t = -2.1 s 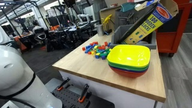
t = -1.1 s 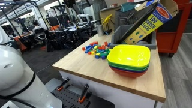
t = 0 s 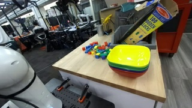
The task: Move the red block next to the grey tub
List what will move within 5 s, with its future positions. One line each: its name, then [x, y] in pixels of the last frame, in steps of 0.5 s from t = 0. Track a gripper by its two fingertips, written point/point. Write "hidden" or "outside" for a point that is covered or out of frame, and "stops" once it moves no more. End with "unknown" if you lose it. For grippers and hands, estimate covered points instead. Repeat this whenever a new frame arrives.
gripper: [82, 11]/[73, 18] [82, 18]/[73, 22] [84, 21]/[76, 24] [85, 26]/[77, 29] [85, 29]/[76, 31] [85, 33]/[77, 35] [86, 38]/[79, 39] [84, 41]/[76, 41] [84, 45]/[77, 46] [86, 47]/[79, 48] [87, 46]/[80, 47]

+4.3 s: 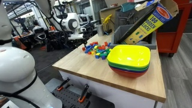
red block: [84, 49] [84, 49] [84, 49] [84, 49] [83, 49] [82, 49] [82, 48] [85, 44] [87, 39] [96, 38] [99, 41]
long blue block: [87, 50] [87, 50] [87, 50] [87, 50] [86, 51] [84, 51] stops
gripper: [85, 47]/[78, 48] [87, 46]/[80, 47] [87, 47]/[80, 47] [88, 47]/[81, 47] [88, 48]/[81, 49] [86, 48]/[79, 49] [84, 49]/[81, 49] [84, 46]/[81, 46] [88, 39]/[86, 39] [98, 37]/[96, 37] [102, 41]/[100, 41]

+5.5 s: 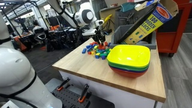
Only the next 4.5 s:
red block: [101, 46] [104, 47] [107, 47] [107, 48] [108, 49] stops
gripper: [103, 45]/[100, 45] [107, 46]/[104, 46] [109, 47]/[107, 48] [110, 47]/[107, 48] [110, 49]/[107, 50] [113, 47]/[108, 48] [110, 39]/[103, 40] [98, 36]/[91, 36] [90, 34]/[83, 34] [82, 35]/[74, 35]

